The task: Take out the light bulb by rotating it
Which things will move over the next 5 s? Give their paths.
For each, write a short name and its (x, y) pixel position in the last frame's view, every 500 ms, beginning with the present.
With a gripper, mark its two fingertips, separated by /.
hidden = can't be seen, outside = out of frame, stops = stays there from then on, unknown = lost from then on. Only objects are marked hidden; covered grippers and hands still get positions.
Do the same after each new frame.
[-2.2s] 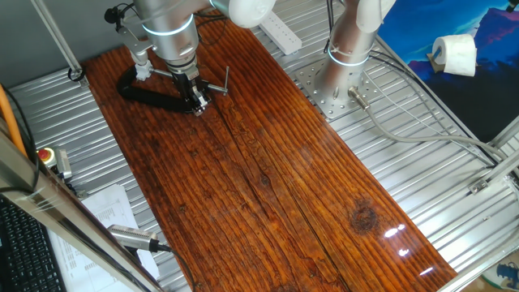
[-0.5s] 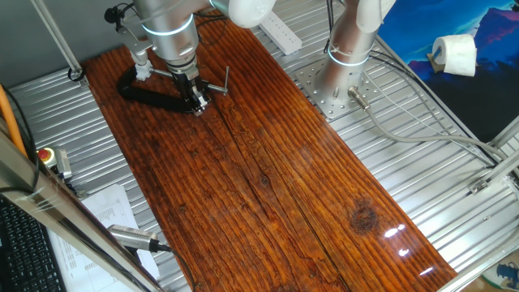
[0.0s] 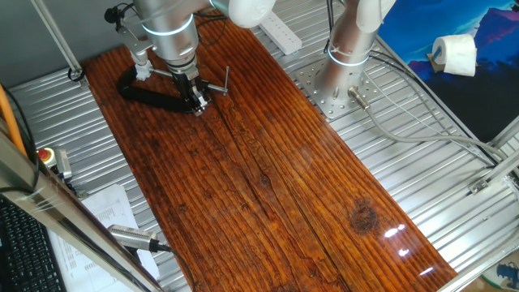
gripper: (199, 113)/(199, 113) (199, 113)/(199, 113) (199, 113)/(199, 113) (199, 113)/(199, 113) (194, 111)/(194, 111) (185, 107)/(185, 107) (184, 109)/(184, 109) (185, 109)/(185, 109) (184, 109)/(184, 109) (185, 108)/(185, 108) (180, 104)/(180, 104)

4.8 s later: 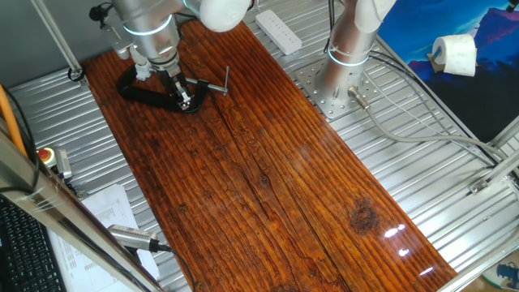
gripper: (185, 107)/(185, 107) (176, 98)/(176, 98) (169, 87)/(169, 87) (170, 87)/(170, 87) (169, 87)/(169, 87) (159, 79)/(159, 79) (153, 72)/(153, 72) (154, 72)/(154, 72) (152, 66)/(152, 66) (147, 59)/(147, 59) (146, 53)/(146, 53)

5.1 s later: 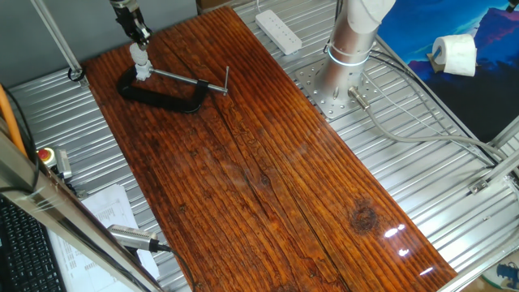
gripper: (145, 50)/(145, 50) (145, 47)/(141, 44) (143, 46)/(135, 42) (143, 47)/(133, 42) (142, 52)/(128, 45) (144, 54)/(130, 47) (144, 55)/(130, 49) stops

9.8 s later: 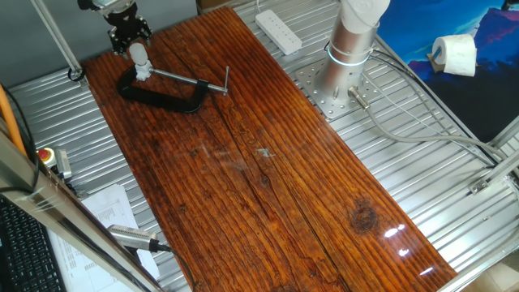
gripper: (147, 49)/(130, 59) (145, 48)/(123, 58) (144, 50)/(120, 55) (142, 55)/(125, 54) (142, 55)/(127, 52) (148, 53)/(130, 47) (145, 54)/(132, 49) stops

